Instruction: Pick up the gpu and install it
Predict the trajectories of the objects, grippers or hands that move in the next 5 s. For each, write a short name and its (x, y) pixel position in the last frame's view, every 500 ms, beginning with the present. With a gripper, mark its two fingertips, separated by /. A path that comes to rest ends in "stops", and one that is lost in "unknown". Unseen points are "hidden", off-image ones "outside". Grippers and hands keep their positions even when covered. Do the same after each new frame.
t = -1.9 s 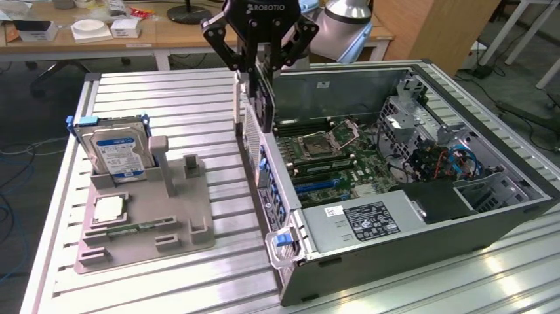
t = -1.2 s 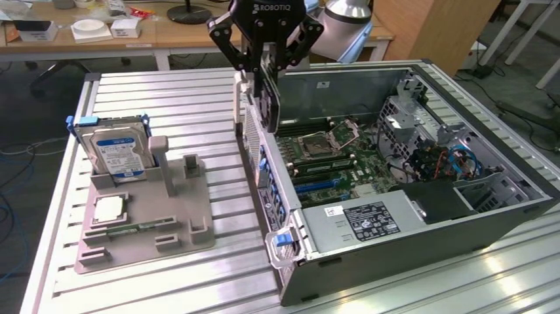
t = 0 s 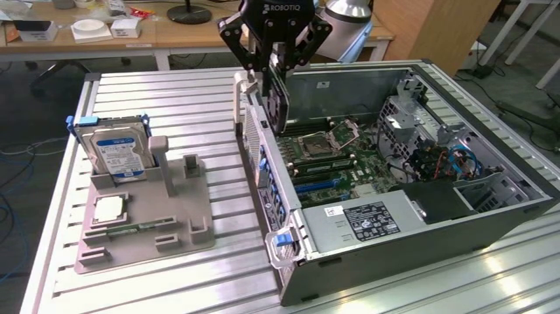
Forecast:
graphics card: (276, 97) (279, 96) (283, 96) (287, 95) (291, 95) (295, 94) (298, 94) (302, 93) (305, 93) (309, 92) (312, 92)
gripper: (276, 95)/(264, 96) (279, 95)/(268, 96) (283, 94)/(271, 96) (287, 94)/(275, 95) (291, 94)/(279, 95) (295, 93)/(283, 95) (298, 93)/(287, 94) (302, 93)/(291, 94) (306, 92)/(294, 94) (309, 92)/(298, 93) (312, 92)/(301, 93)

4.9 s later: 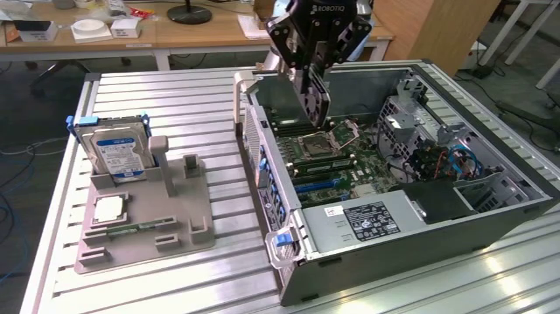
graphics card: (312, 92) (315, 92) (319, 91) (322, 91) (325, 90) (329, 90) (332, 89) (335, 89) (338, 88) (341, 88) (344, 87)
gripper: (312, 92)/(301, 93) (315, 91)/(304, 93) (319, 91)/(308, 92) (323, 91)/(312, 92) (326, 90)/(315, 92) (329, 90)/(319, 91) (333, 90)/(322, 91) (336, 89)/(325, 91) (339, 89)/(329, 90) (342, 89)/(332, 90) (346, 89)/(336, 90)

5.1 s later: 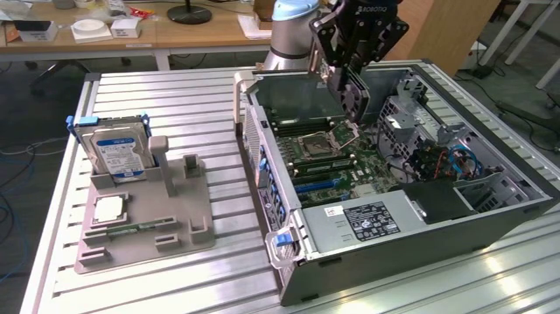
graphics card: (345, 87) (348, 87) (351, 86) (354, 86) (357, 86) (359, 85) (362, 85) (364, 84) stops
gripper: (347, 89)/(336, 90) (350, 88)/(340, 89) (353, 88)/(343, 89) (357, 88)/(347, 89) (360, 87)/(350, 89) (363, 87)/(354, 88) (366, 87)/(356, 88) (369, 86)/(359, 88) stops

